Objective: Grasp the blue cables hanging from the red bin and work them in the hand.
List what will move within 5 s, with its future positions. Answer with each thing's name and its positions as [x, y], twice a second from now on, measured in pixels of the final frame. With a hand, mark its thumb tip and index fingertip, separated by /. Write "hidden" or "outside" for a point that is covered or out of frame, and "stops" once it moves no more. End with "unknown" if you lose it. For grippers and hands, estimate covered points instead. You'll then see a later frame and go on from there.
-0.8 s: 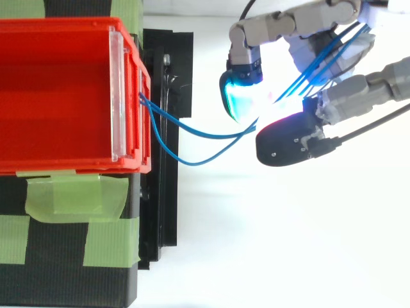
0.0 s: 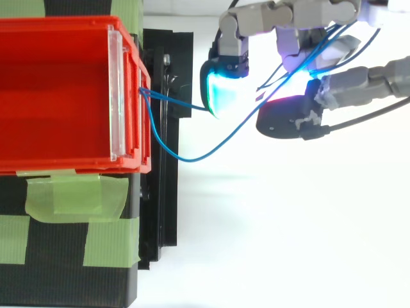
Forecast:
blue cables: [243, 103] [244, 104] [244, 106] [245, 108] [246, 112] [248, 117] [250, 123] [251, 128] [249, 133] [249, 136] [248, 145]
robot hand: [259, 114]/[222, 116] [261, 119]/[224, 119] [262, 124]/[226, 123] [264, 130]/[228, 127] [264, 133]/[232, 136] [265, 147]/[231, 143] [273, 170]/[230, 149] [276, 183]/[234, 157] [273, 185]/[246, 164] [268, 185]/[254, 167] [266, 199]/[259, 178]

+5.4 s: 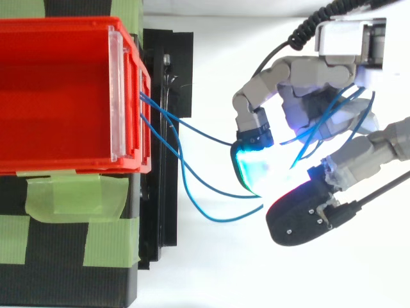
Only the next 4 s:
blue cables: [247, 157] [242, 175] [241, 183] [240, 191] [238, 200] stops
robot hand: [267, 217]/[260, 194] [265, 241]/[256, 216] [267, 252]/[259, 227] [269, 264]/[262, 239] [271, 275]/[265, 250] stops

